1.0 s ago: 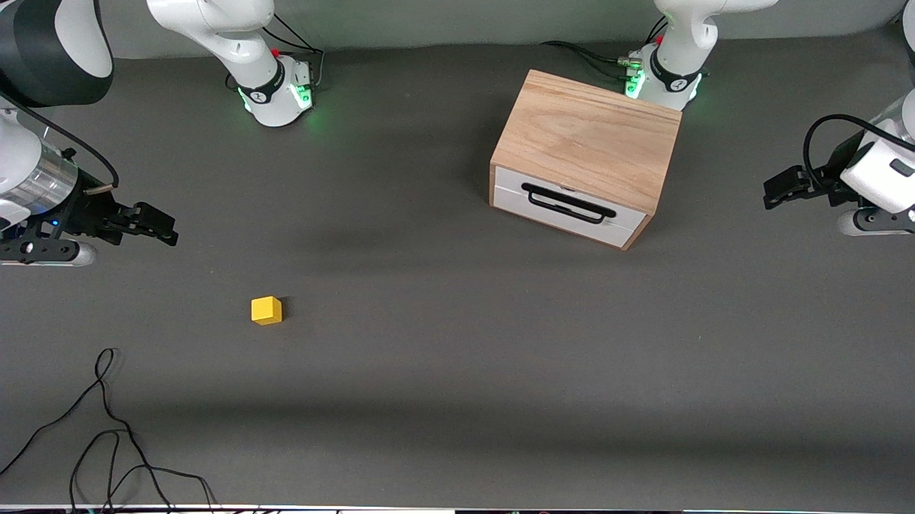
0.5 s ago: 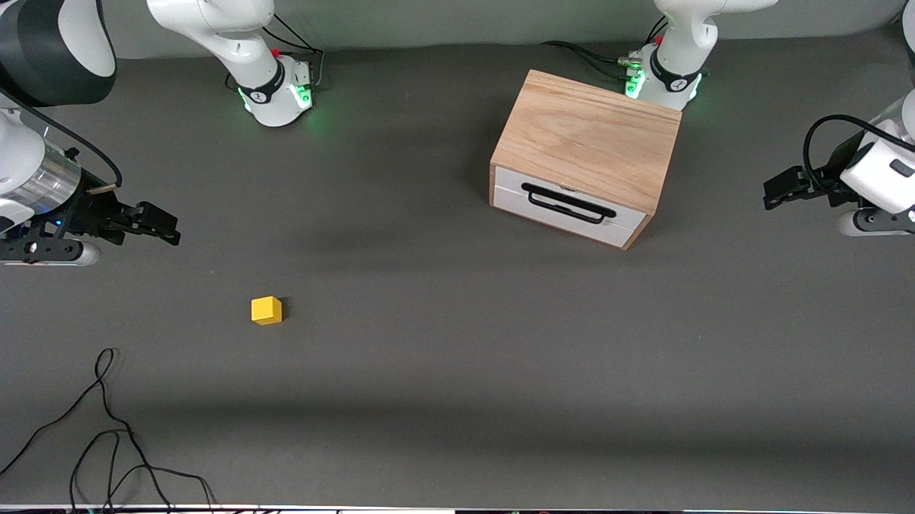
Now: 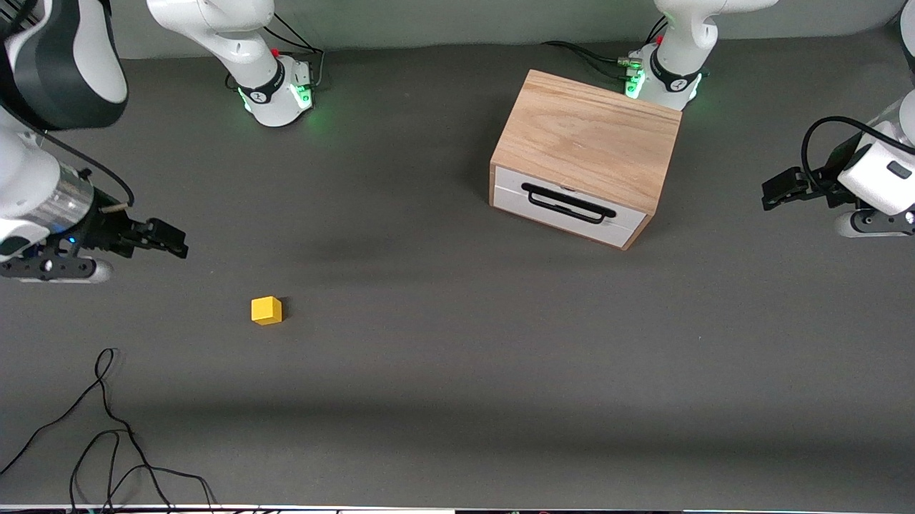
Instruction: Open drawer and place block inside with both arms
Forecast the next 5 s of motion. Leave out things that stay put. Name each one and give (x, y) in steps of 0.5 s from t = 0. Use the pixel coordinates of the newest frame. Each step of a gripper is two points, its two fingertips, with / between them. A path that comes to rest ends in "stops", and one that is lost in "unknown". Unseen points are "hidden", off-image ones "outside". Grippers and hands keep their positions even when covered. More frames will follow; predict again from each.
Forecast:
white-fronted wooden drawer: (579, 174) (579, 174) (579, 174) (579, 174) (579, 174) (579, 174) (579, 174) (578, 177) (573, 188) (568, 204) (561, 221)
robot's left gripper: (767, 205)/(827, 202) (711, 207)/(765, 191) (597, 198)/(632, 161) (564, 196)/(588, 153) (559, 223)/(579, 184) (554, 242)/(570, 204) (554, 244)/(569, 207) (551, 249)/(566, 212) (545, 264)/(561, 227) (536, 290)/(552, 252) (530, 308)/(544, 270)
robot's right gripper: (135, 253)/(184, 254) (149, 276)/(196, 277) (148, 277)/(195, 279) (148, 277)/(195, 279) (146, 279)/(193, 280) (153, 284)/(199, 285) (200, 307)/(242, 308) (224, 310)/(263, 310) (236, 309)/(273, 309) (241, 310)/(278, 308) (248, 313)/(284, 311)

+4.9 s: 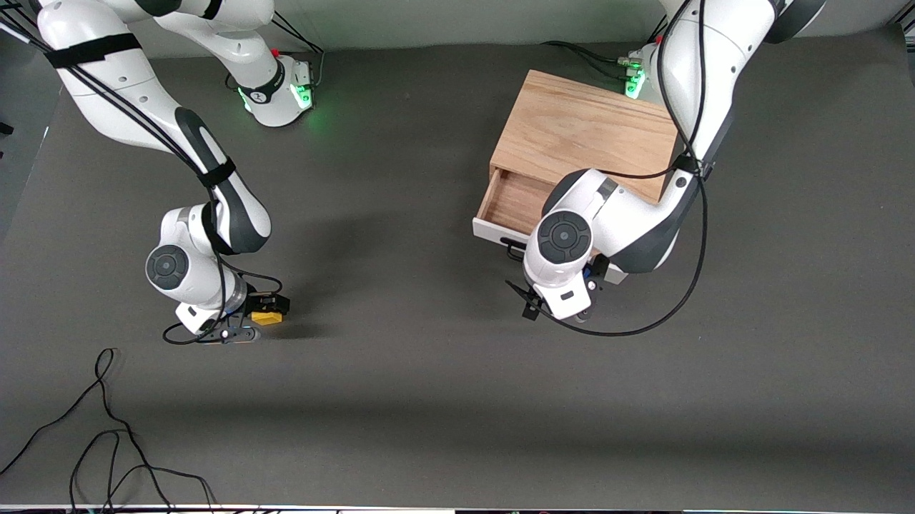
yellow block: (266, 310) (266, 310) (266, 310) (255, 313) (295, 290) (392, 239) hidden (532, 208) (532, 213) stops
robot's left gripper: (532, 306)/(546, 268) (529, 327)/(542, 287) (542, 354)/(553, 311) (630, 355)/(649, 308) (717, 282)/(763, 247) (768, 231)/(829, 217) (771, 196)/(835, 192) (785, 198)/(846, 197) (775, 201)/(836, 202) stops
robot's right gripper: (247, 312)/(283, 311) (251, 313)/(284, 311) (259, 313)/(279, 312) (252, 311)/(273, 310) (240, 308)/(267, 307) (338, 258)/(368, 259) (490, 203)/(518, 203) (517, 211)/(542, 214) (519, 214)/(542, 218) (518, 217)/(541, 222) (519, 213)/(556, 220)

